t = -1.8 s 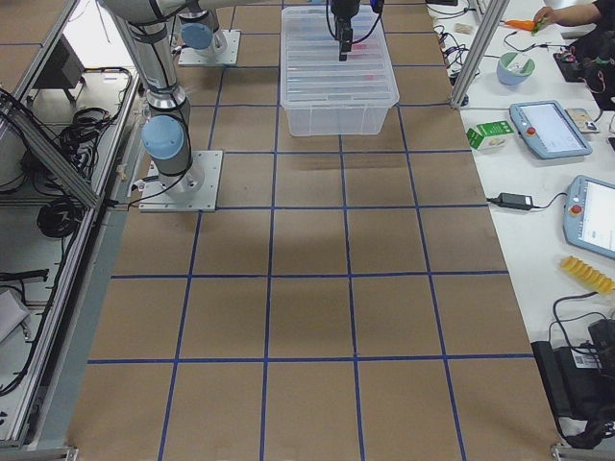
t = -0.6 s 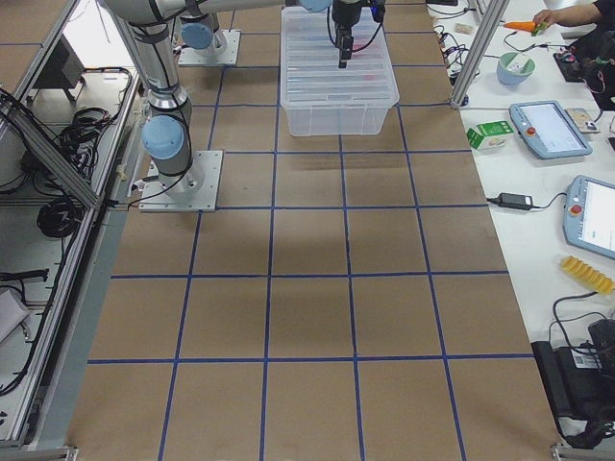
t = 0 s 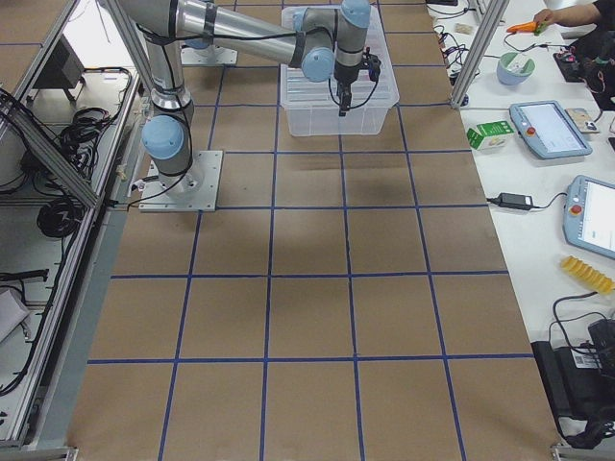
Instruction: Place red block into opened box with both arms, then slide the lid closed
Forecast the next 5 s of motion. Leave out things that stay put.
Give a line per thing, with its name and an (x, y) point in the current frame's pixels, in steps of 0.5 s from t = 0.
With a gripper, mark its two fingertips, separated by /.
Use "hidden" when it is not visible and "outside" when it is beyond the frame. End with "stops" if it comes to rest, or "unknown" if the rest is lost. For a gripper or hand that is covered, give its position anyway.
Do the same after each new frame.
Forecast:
clear plastic box lid: (337, 55) (338, 65) (340, 75) (340, 82) (341, 87) (342, 92) (342, 96) (342, 98) stops
black robot gripper: (342, 116)/(343, 111) (344, 132)/(345, 127) (347, 147)/(348, 143) (348, 159)/(349, 154) (347, 165)/(348, 160) (346, 172)/(347, 167) (346, 175)/(347, 170) (348, 173)/(349, 169) (349, 172)/(350, 167) (353, 144)/(354, 139) (353, 109)/(354, 104)

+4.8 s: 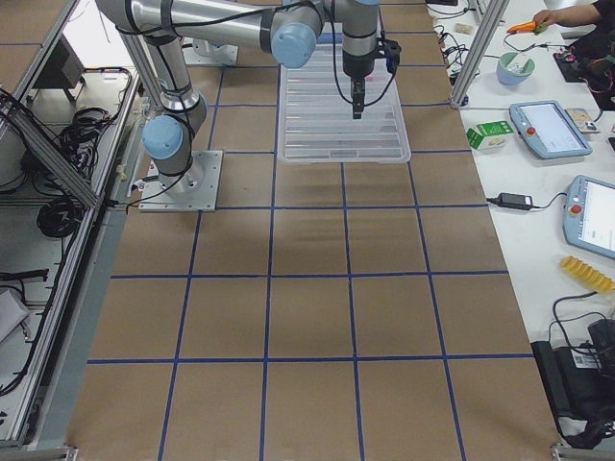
black robot gripper: (357, 119)/(357, 114) (350, 97)/(350, 92) (345, 82)/(345, 77) (344, 82)/(344, 78) (345, 89)/(345, 84) (348, 99)/(348, 94) (350, 109)/(350, 104) (348, 135)/(348, 130) (342, 171)/(342, 166) (338, 187)/(338, 182) (336, 186)/(337, 182)

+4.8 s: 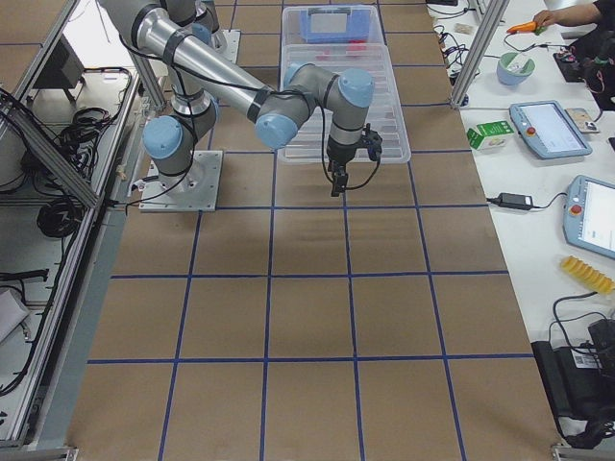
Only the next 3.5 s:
clear plastic box lid: (341, 102) (341, 88) (340, 75) (339, 62) stops
black robot gripper: (335, 196)/(336, 191) (338, 176)/(339, 171) (340, 155)/(341, 151) (342, 135)/(343, 130) (342, 105)/(343, 100) (341, 82)/(341, 77) (338, 82)/(338, 77) (334, 83)/(335, 78)

